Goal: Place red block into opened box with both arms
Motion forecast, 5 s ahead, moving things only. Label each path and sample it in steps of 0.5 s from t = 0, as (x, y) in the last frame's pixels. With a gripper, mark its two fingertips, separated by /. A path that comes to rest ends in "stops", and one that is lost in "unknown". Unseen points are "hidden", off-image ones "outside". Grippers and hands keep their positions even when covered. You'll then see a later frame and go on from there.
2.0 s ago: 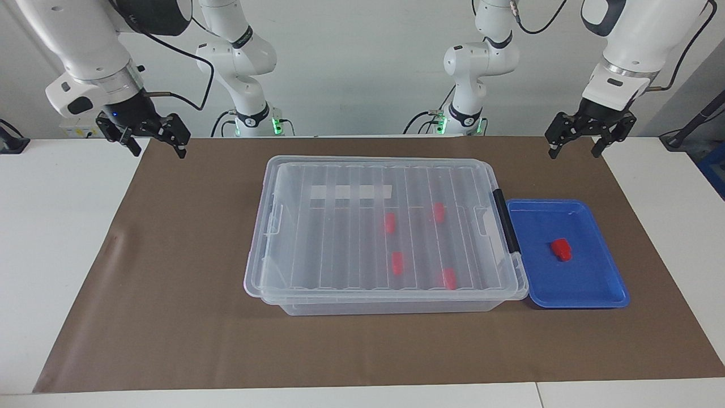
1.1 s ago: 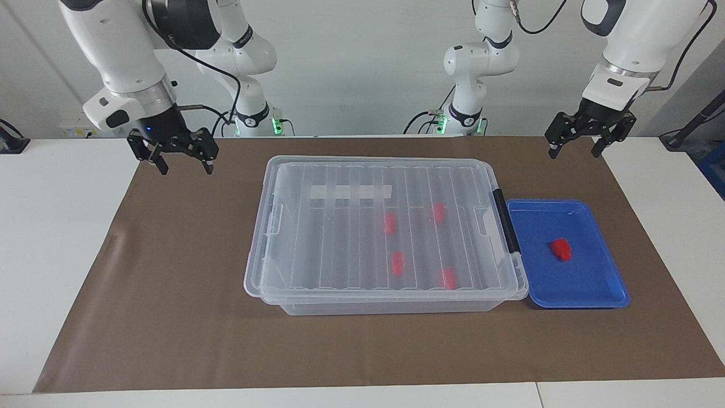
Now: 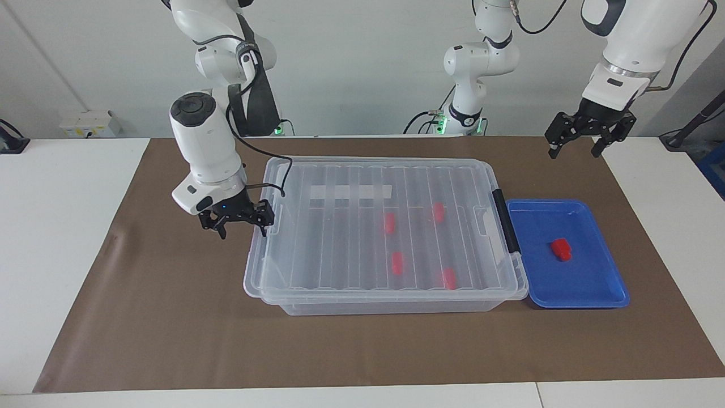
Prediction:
clear plastic box lid: (382, 224) (368, 224) (348, 224) (325, 223) (311, 223) (299, 223) (293, 223) stops
robot's left gripper: (555, 155)/(595, 154) (555, 155)/(595, 154) (555, 155)/(595, 154) (555, 155)/(595, 154) (555, 155)/(595, 154) (555, 155)/(595, 154) (555, 155)/(595, 154) (555, 155)/(595, 154) (564, 170)/(602, 167) (559, 180)/(595, 177) (579, 209)/(612, 205)
robot's right gripper: (226, 236)/(263, 234) (209, 237)/(248, 237) (190, 236)/(228, 238) (168, 229)/(208, 233) (151, 228)/(191, 232) (140, 227)/(181, 231) (133, 224)/(175, 229) (130, 217)/(173, 223) (133, 205)/(176, 211) (144, 178)/(184, 182) (143, 158)/(182, 161)

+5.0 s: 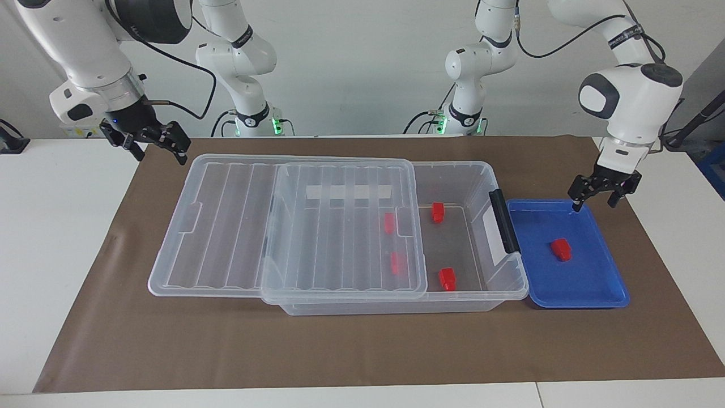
red block: (561, 249) (561, 249) (561, 249) (563, 250) (567, 250) (592, 229) (572, 213) (530, 205) (500, 214) (476, 221) (458, 235)
robot's left gripper: (579, 211)/(612, 206) (569, 233)/(600, 228) (557, 253)/(586, 249) (557, 256)/(581, 253) (563, 257)/(574, 256) (586, 235)/(597, 234) (577, 215)/(588, 212) (523, 209)/(533, 205) (492, 220)/(503, 216) (471, 228)/(482, 225) (447, 241)/(458, 239)

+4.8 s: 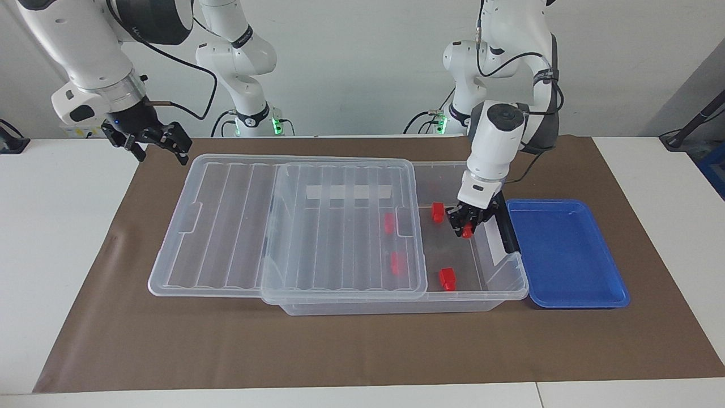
clear plastic box lid: (293, 223) (293, 223) (293, 223) (293, 223) (293, 223) (293, 223) (293, 223) (296, 223) (313, 224) (339, 224) (362, 224)
red block: (466, 229) (447, 244) stops
robot's left gripper: (460, 234)/(471, 232) (441, 250)/(452, 248) (440, 254)/(452, 251) (434, 252)/(461, 245) (451, 229)/(481, 220) (498, 203)/(531, 190) (556, 170)/(594, 163) (571, 163)/(613, 161) (569, 164)/(611, 164) (565, 165)/(607, 165) (564, 165)/(605, 164)
robot's right gripper: (144, 158)/(184, 162) (144, 158)/(184, 162) (144, 158)/(184, 162) (145, 160)/(183, 163) (154, 167)/(168, 167) (147, 182)/(147, 182) (151, 217)/(152, 217) (168, 232)/(168, 231) (184, 233)/(185, 233) (214, 233)/(214, 233) (234, 231)/(234, 231)

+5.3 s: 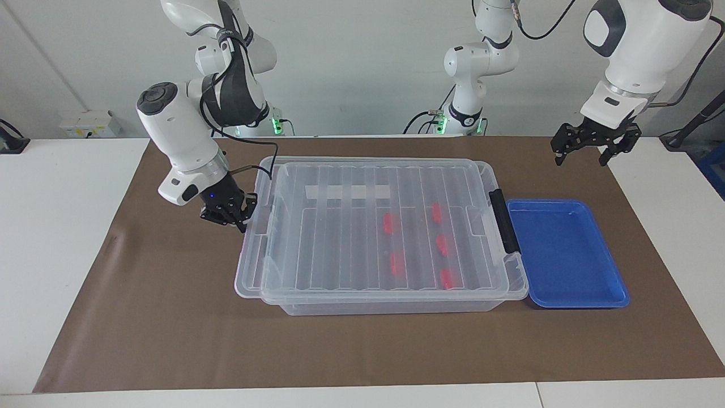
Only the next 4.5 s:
robot's right gripper: (244, 230)/(245, 230) (256, 228)/(256, 228) (256, 228)/(257, 228) (208, 230)/(232, 225) (171, 191)/(214, 187) (156, 154)/(197, 155) stops

